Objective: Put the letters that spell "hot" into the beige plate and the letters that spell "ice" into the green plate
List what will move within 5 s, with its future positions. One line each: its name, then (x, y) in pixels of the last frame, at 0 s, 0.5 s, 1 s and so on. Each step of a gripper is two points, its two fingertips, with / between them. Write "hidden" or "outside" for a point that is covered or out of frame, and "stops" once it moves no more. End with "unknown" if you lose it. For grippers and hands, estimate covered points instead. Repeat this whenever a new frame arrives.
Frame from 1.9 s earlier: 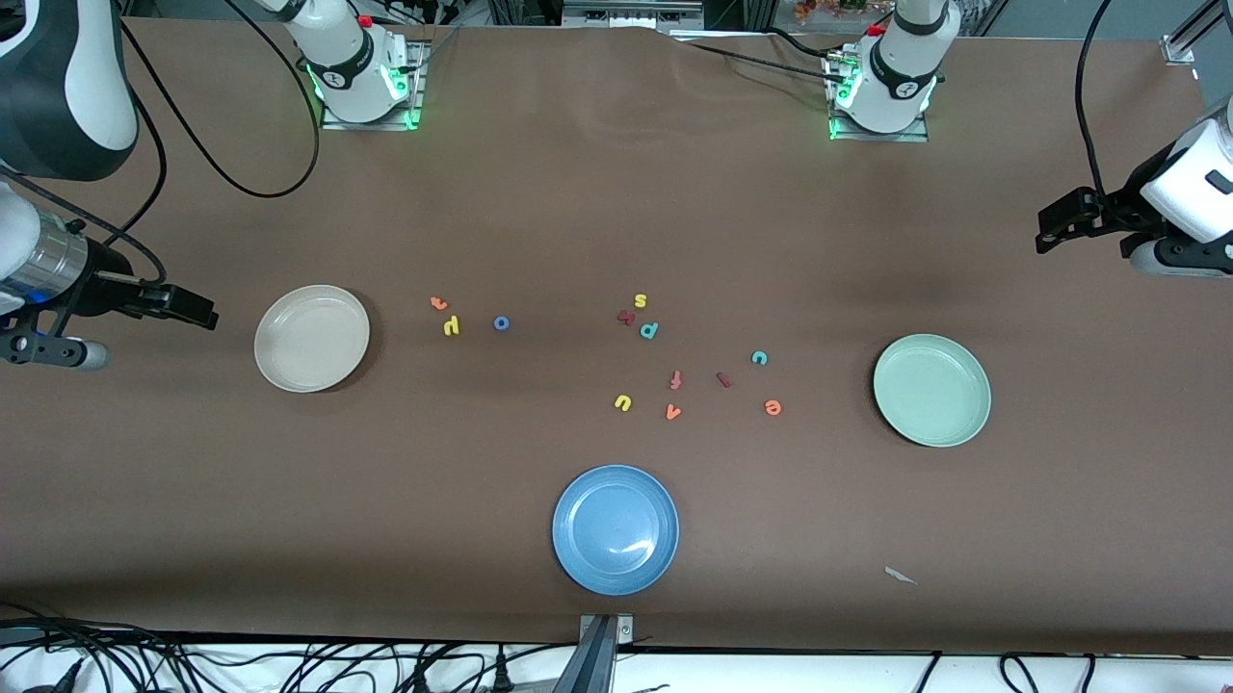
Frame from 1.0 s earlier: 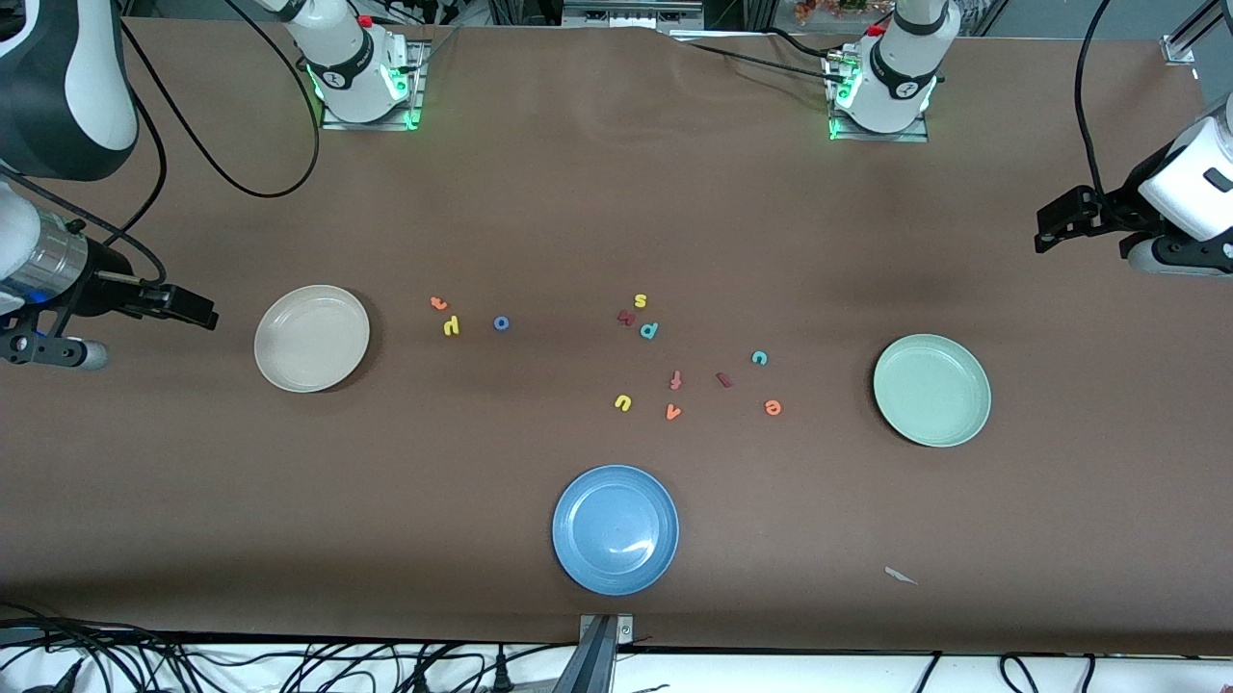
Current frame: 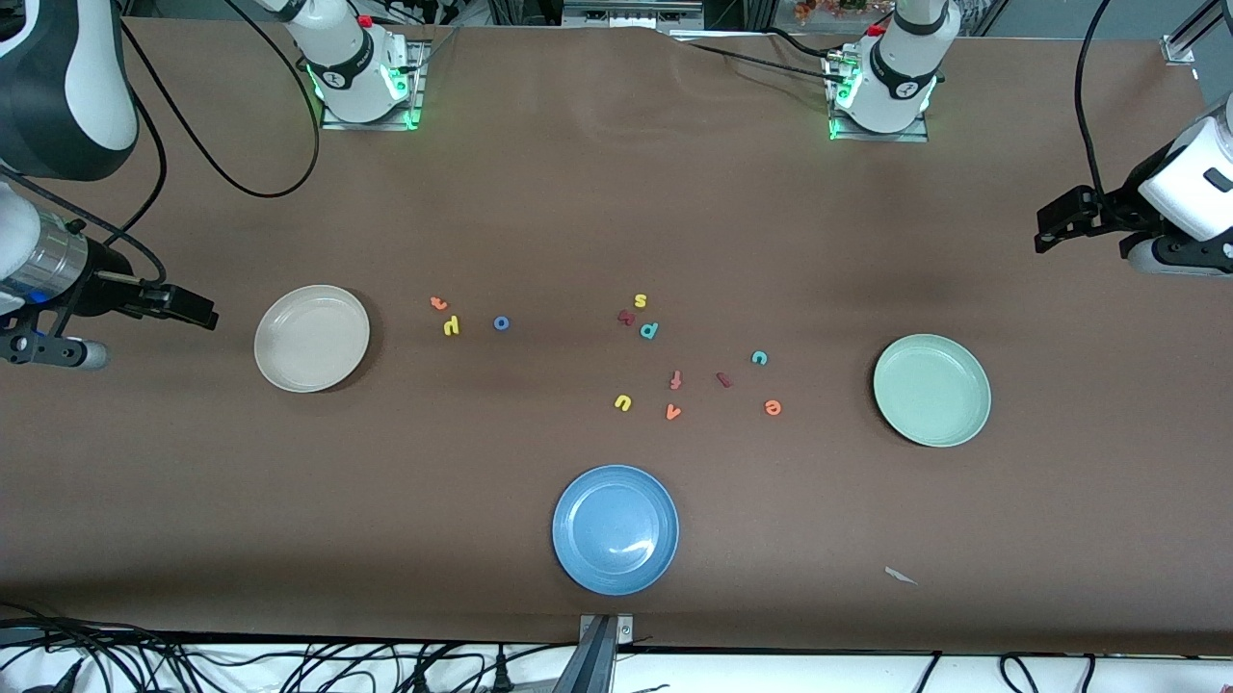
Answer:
robot's left gripper: (1038, 246)/(1116, 251) (1038, 246)/(1116, 251) (1038, 246)/(1116, 251) (1038, 246)/(1116, 251) (1038, 247)/(1116, 252) (1038, 247)/(1116, 252) (1038, 247)/(1116, 252) (1038, 247)/(1116, 252) (1038, 247)/(1116, 252) (1038, 247)/(1116, 252) (1013, 247)/(1091, 253)
robot's right gripper: (147, 313)/(213, 323) (147, 313)/(213, 323) (147, 313)/(213, 323) (147, 313)/(213, 323) (147, 313)/(213, 323) (147, 313)/(213, 323) (147, 313)/(213, 323) (147, 313)/(213, 323) (150, 310)/(216, 320) (215, 307)/(282, 313) (314, 314)/(376, 319)

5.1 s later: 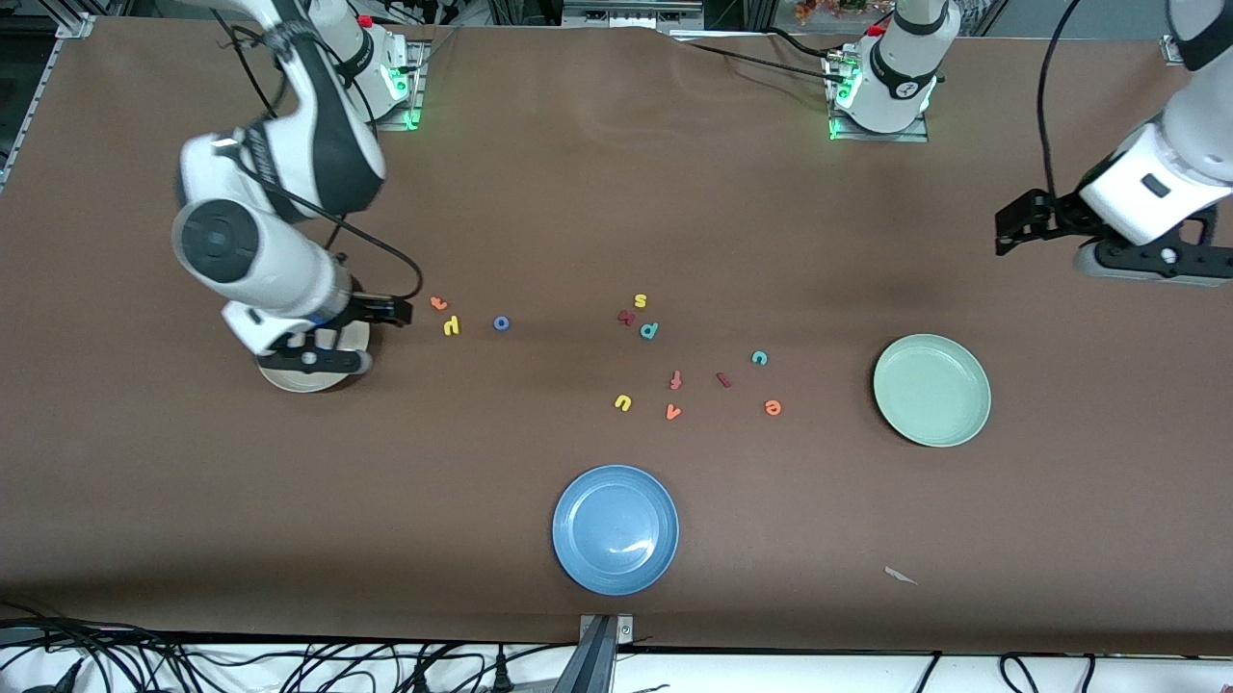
orange letter t: (437, 302) (437, 302) (437, 302) (437, 302) (437, 302) (437, 302) (437, 302) (437, 302) (417, 307) (354, 318) (295, 325)
robot's left gripper: (1000, 248)/(1076, 255) (904, 281)/(974, 283) (816, 336)/(875, 332) (756, 363)/(809, 358) (742, 366)/(792, 365) (740, 359)/(788, 358) (736, 356)/(773, 355) (743, 357)/(767, 356) (747, 357)/(762, 358) (751, 358)/(765, 359) (812, 368)/(828, 369)
robot's right gripper: (340, 317)/(400, 321) (384, 304)/(437, 295) (392, 302)/(440, 286) (402, 300)/(446, 283) (412, 305)/(453, 289) (419, 307)/(452, 294) (430, 306)/(446, 300) (432, 305)/(442, 302) (419, 304)/(429, 301) (345, 315)/(355, 313) (287, 320)/(298, 320)

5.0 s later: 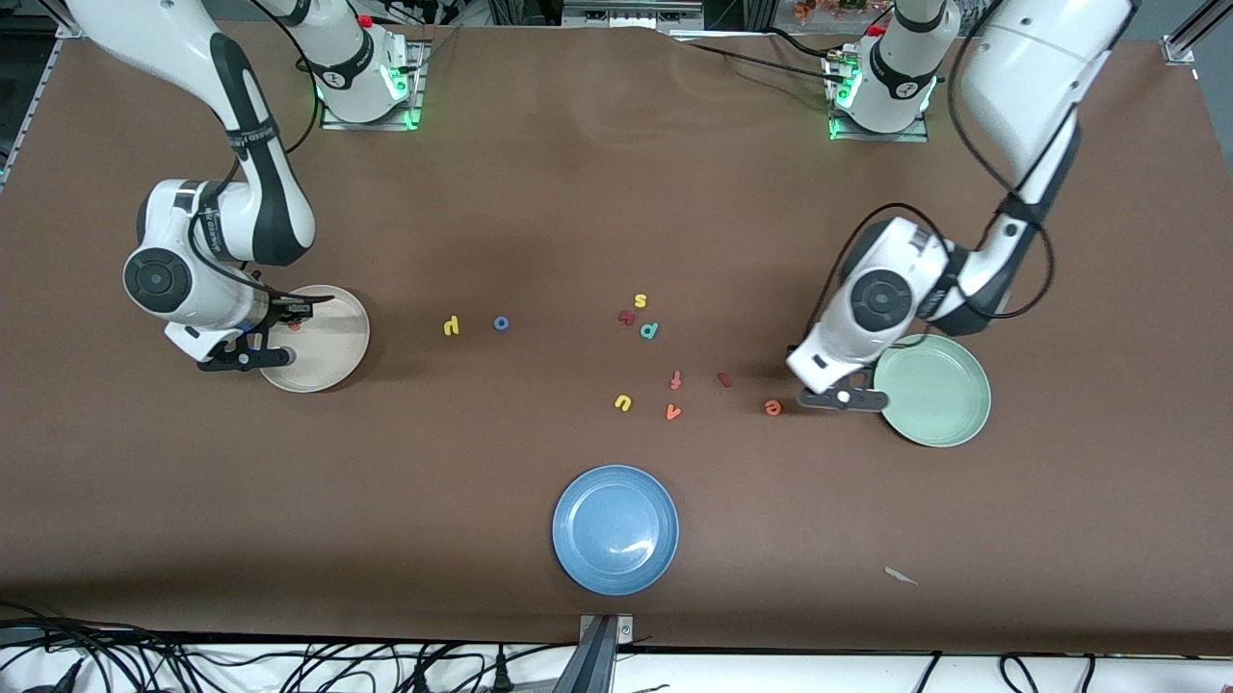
robot's left gripper: (812, 368)/(827, 369) (904, 377)/(920, 381) (913, 379)/(955, 391) (849, 389)/(903, 393) (789, 406)/(841, 398) (758, 408)/(806, 395) (751, 410)/(791, 399) (756, 408)/(784, 401) (760, 409)/(782, 403) (764, 409)/(779, 405) (790, 417)/(805, 414)
robot's right gripper: (287, 320)/(298, 320) (285, 324)/(299, 323) (311, 331)/(360, 327) (386, 337)/(437, 326) (416, 336)/(464, 323) (431, 334)/(471, 322) (437, 331)/(466, 323) (441, 333)/(464, 326) (446, 332)/(459, 328) (433, 334)/(446, 330) (333, 332)/(348, 331)

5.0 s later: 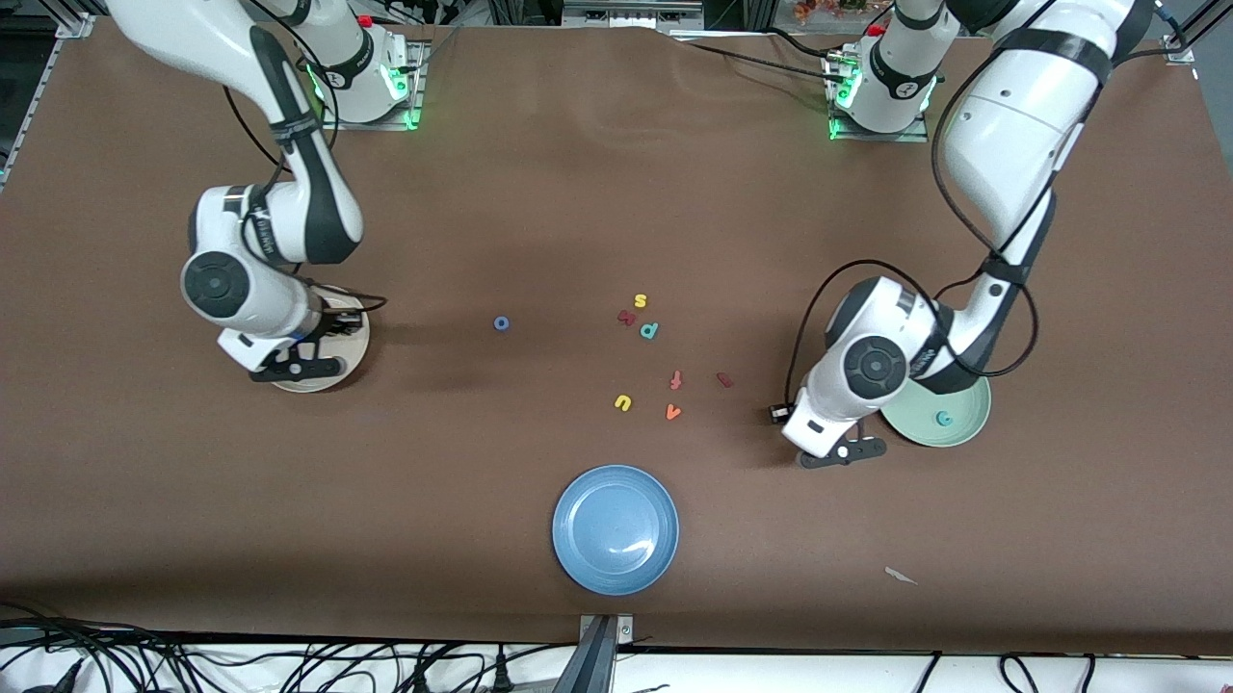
robot's left gripper: (789, 417)/(804, 414) (864, 411)/(881, 411) (907, 411)/(923, 412) (924, 403)/(946, 404) (882, 388)/(937, 391) (801, 374)/(852, 364) (743, 368)/(789, 348) (707, 379)/(748, 352) (700, 383)/(735, 360) (705, 380)/(730, 364) (713, 383)/(733, 369)
robot's right gripper: (333, 332)/(348, 331) (317, 325)/(337, 324) (355, 321)/(408, 321) (451, 314)/(500, 322) (472, 318)/(519, 324) (477, 318)/(514, 324) (480, 319)/(515, 324) (485, 321)/(512, 324) (490, 322)/(507, 324) (491, 321)/(505, 323) (439, 323)/(454, 325)

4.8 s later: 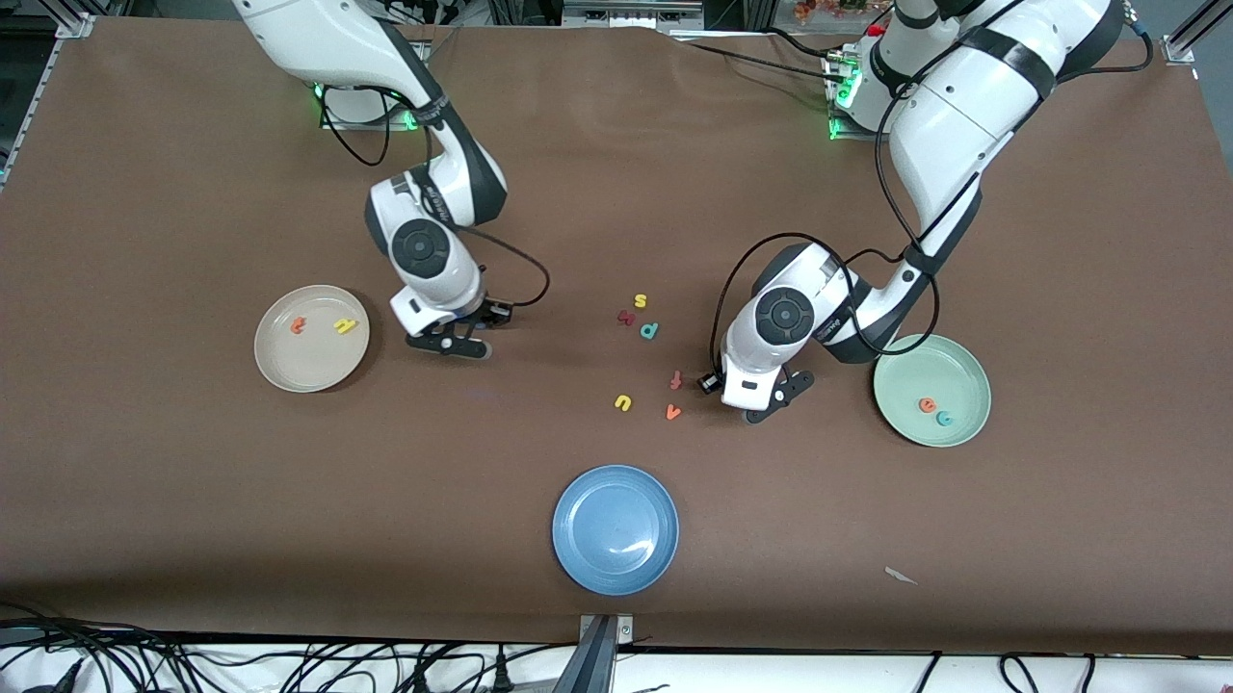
robot's left gripper: (712, 383)/(735, 367) (714, 382)/(731, 371) (720, 378)/(724, 375) (732, 389)/(736, 386) (815, 404)/(820, 403) (894, 405)/(900, 405) (924, 398)/(943, 400) (934, 399)/(989, 404) (958, 391)/(1019, 395) (966, 361)/(1028, 361) (981, 305)/(1051, 305)
robot's right gripper: (476, 320)/(491, 322) (377, 330)/(393, 331) (291, 334)/(307, 332) (288, 337)/(310, 334) (270, 348)/(323, 339) (243, 355)/(302, 349) (223, 346)/(285, 343) (179, 323)/(244, 323) (152, 308)/(219, 312) (163, 304)/(229, 311) (160, 301)/(227, 308)

